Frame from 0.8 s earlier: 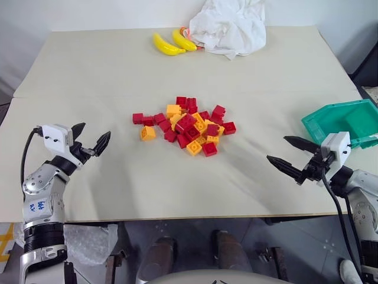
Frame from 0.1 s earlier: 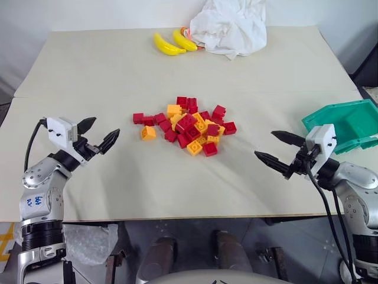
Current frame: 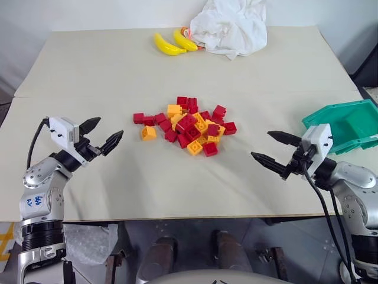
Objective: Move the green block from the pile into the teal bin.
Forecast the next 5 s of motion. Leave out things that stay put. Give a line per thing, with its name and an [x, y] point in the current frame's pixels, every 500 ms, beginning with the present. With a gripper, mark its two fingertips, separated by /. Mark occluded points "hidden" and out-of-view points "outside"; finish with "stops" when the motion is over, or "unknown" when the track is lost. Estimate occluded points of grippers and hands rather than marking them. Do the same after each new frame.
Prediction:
green block: hidden hidden hidden hidden [214, 119] [213, 119] [213, 119] [212, 119] [209, 121] [257, 94] [330, 101]
long red block: [186, 123] [180, 123] [176, 122] [191, 100] [193, 100] [194, 101] [193, 100] [193, 100] [191, 100] [198, 100] [193, 100]
square yellow block: [174, 111] [168, 111] [162, 110] [162, 108] [164, 106] [165, 106] [164, 106] [164, 106] [162, 106] [168, 105] [164, 106]
square red block: [182, 102] [175, 102] [169, 101] [168, 98] [169, 95] [170, 95] [170, 95] [169, 95] [167, 95] [174, 94] [169, 95]
long yellow block: [200, 122] hidden hidden hidden [211, 104] [211, 104] [210, 104] [209, 104] [207, 104] [214, 104] [209, 104]
stacked yellow block: [178, 121] [172, 121] [168, 121] [181, 108] [183, 107] [185, 107] [184, 107] [183, 107] [182, 106] [188, 106] [184, 106]
tall red block: [219, 113] [213, 111] [208, 109] [214, 101] [221, 95] [221, 95] [221, 95] hidden hidden [226, 92] [220, 91]
left gripper: [101, 117]/[123, 130] [118, 132]/[130, 155] [125, 139]/[132, 168] [122, 136]/[131, 163] [121, 133]/[132, 160] [121, 131]/[132, 158] [126, 128]/[136, 155] [134, 127]/[144, 155] [140, 131]/[149, 159] [153, 126]/[162, 155] [175, 120]/[184, 149]
right gripper: [267, 133]/[250, 153] [206, 132]/[200, 141] [160, 128]/[160, 130] [175, 118]/[175, 121] [211, 120]/[212, 122] [256, 120]/[251, 132] [247, 114]/[240, 136] [216, 112]/[212, 134] [208, 114]/[203, 128] [257, 87]/[247, 102] [331, 95]/[322, 105]

